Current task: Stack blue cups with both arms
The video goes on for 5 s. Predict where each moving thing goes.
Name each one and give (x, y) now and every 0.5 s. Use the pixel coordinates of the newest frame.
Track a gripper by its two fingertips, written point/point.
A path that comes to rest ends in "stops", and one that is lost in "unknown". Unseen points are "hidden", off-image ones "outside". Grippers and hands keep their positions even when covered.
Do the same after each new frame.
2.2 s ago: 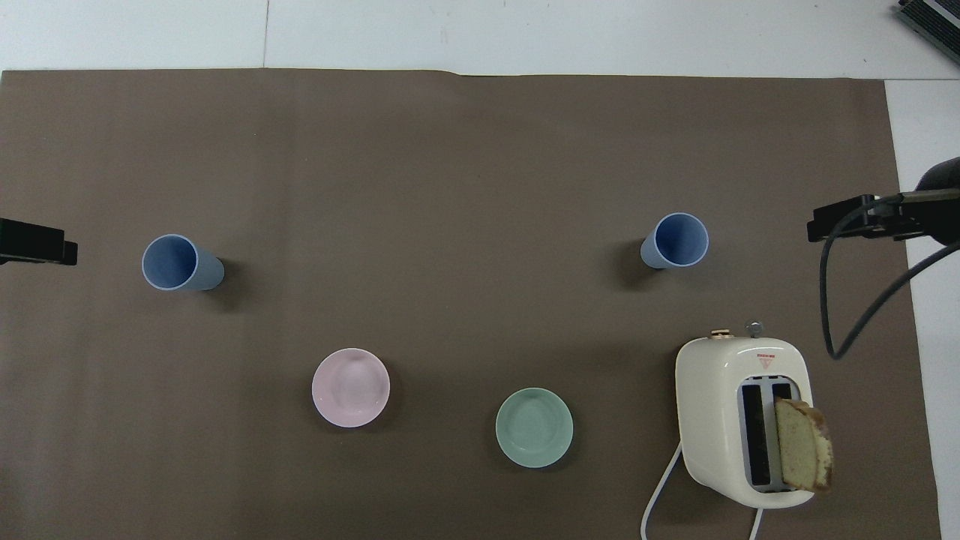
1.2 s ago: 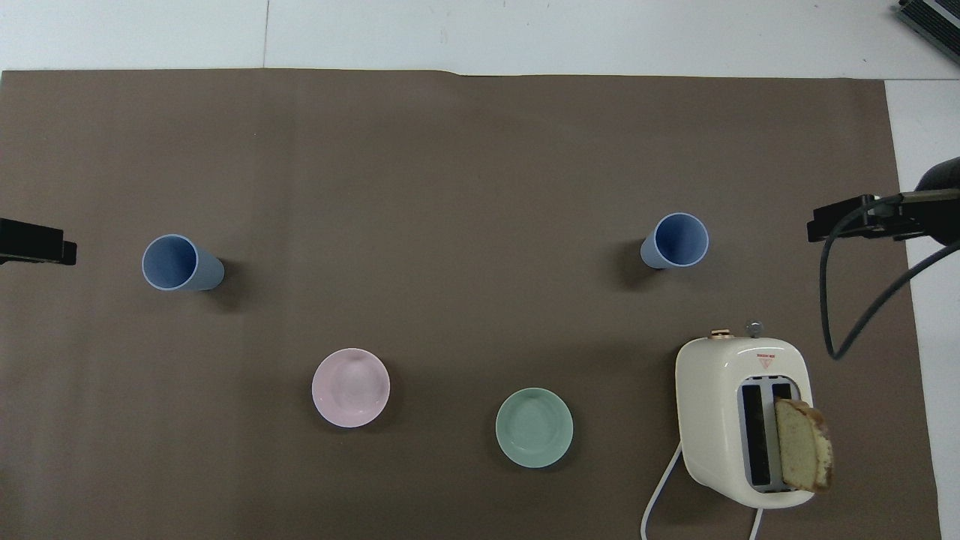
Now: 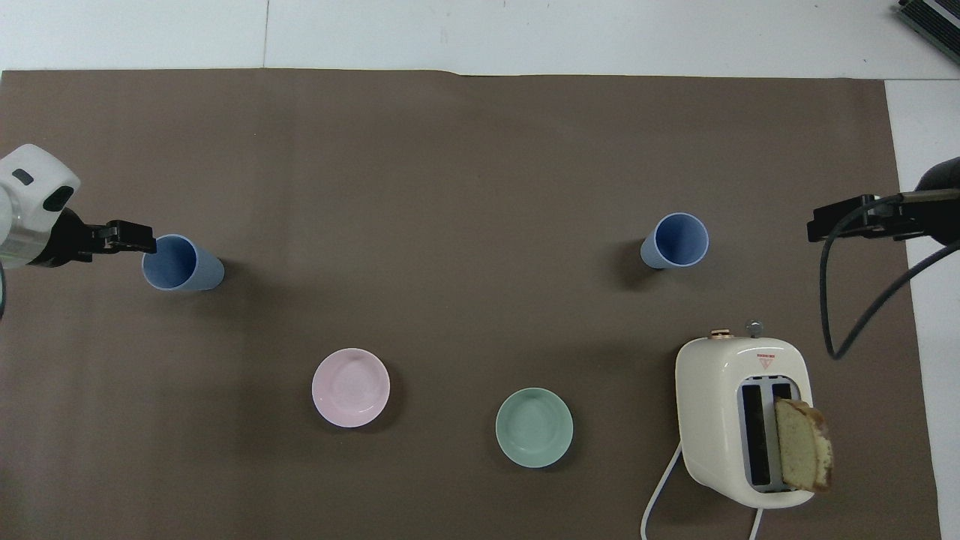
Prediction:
blue cup: (182, 264) (182, 264) (182, 264) (212, 224) (285, 202) (411, 226) (437, 250) (441, 255) stops
robot's left gripper: (146, 246)/(85, 255) (169, 256)/(114, 264) (159, 261)/(142, 264) (127, 222)/(125, 222) (243, 203)/(240, 204) (398, 231)/(395, 231) (412, 254)/(409, 255) (417, 256)/(414, 257) (429, 252)/(398, 262) (379, 217)/(322, 234) (267, 223)/(202, 230)
robot's right gripper: (895, 230)/(814, 232) (895, 230)/(814, 232) (895, 230)/(814, 232) (895, 230)/(814, 232) (895, 230)/(814, 232) (895, 230)/(814, 232) (895, 230)/(814, 232) (895, 230)/(814, 232) (894, 230)/(814, 232) (867, 258)/(791, 260) (772, 278)/(710, 283)

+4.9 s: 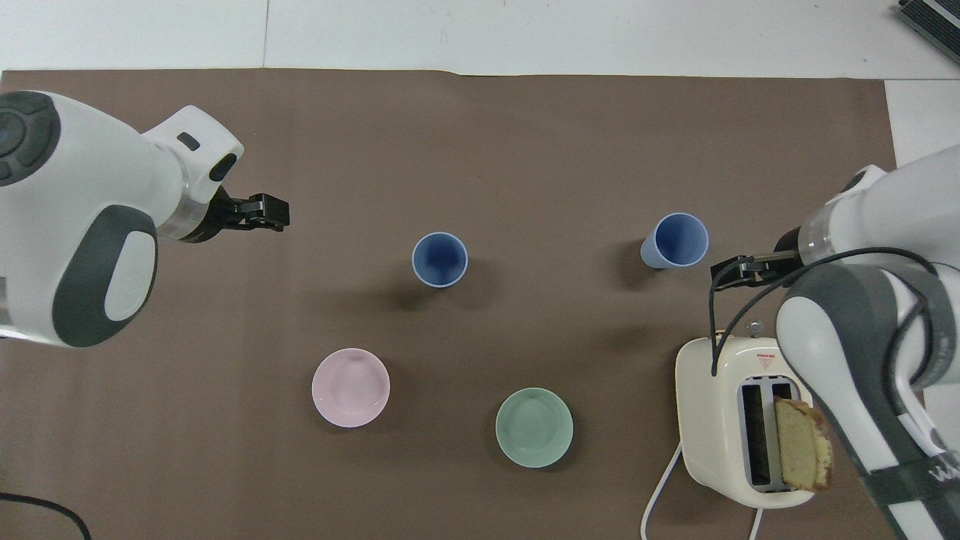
blue cup: (675, 241) (675, 241) (675, 241) (675, 241) (667, 245) (629, 238) (544, 233) (461, 257) (430, 267) (437, 259) (442, 262)
robot's left gripper: (278, 221)/(213, 230) (207, 233)/(136, 235) (134, 263)/(53, 261) (74, 273)/outside (68, 265)/outside (69, 266)/outside (69, 272)/outside (70, 273)/outside (74, 271)/outside stops
robot's right gripper: (782, 279)/(719, 283) (746, 267)/(689, 271) (742, 250)/(687, 253) (736, 247)/(682, 250) (709, 251)/(693, 252) (664, 240)/(660, 239) (584, 239)/(580, 238) (491, 268)/(487, 268) (461, 274)/(457, 273) (474, 262)/(470, 262) (476, 271)/(473, 270)

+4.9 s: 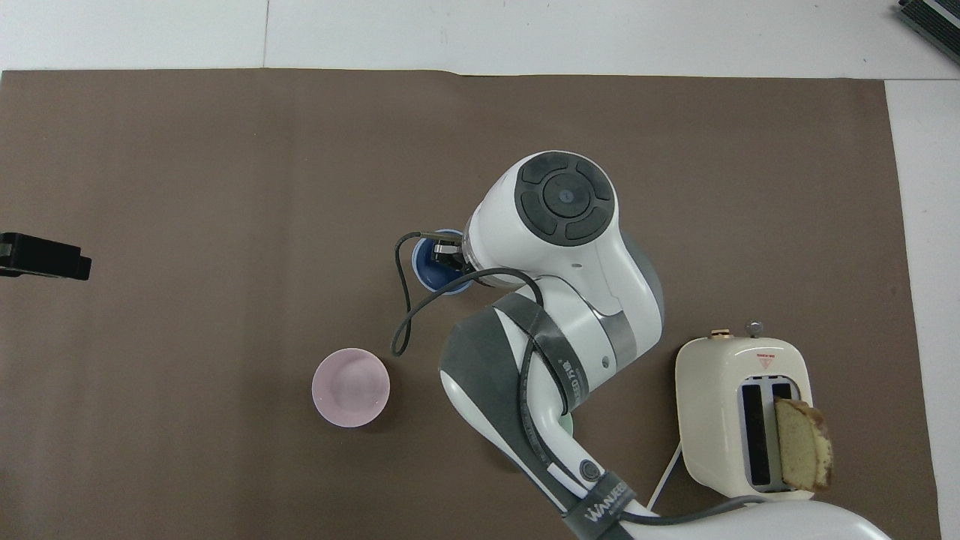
robot's right gripper: (476, 270)/(473, 270) (477, 271)/(473, 270) (476, 269)/(472, 269) (473, 270)/(470, 269) (486, 271)/(461, 266) (507, 267)/(449, 255) (597, 228)/(530, 213) (713, 202)/(641, 193) (856, 192)/(773, 191) (895, 202)/(811, 197) (897, 207)/(812, 202)

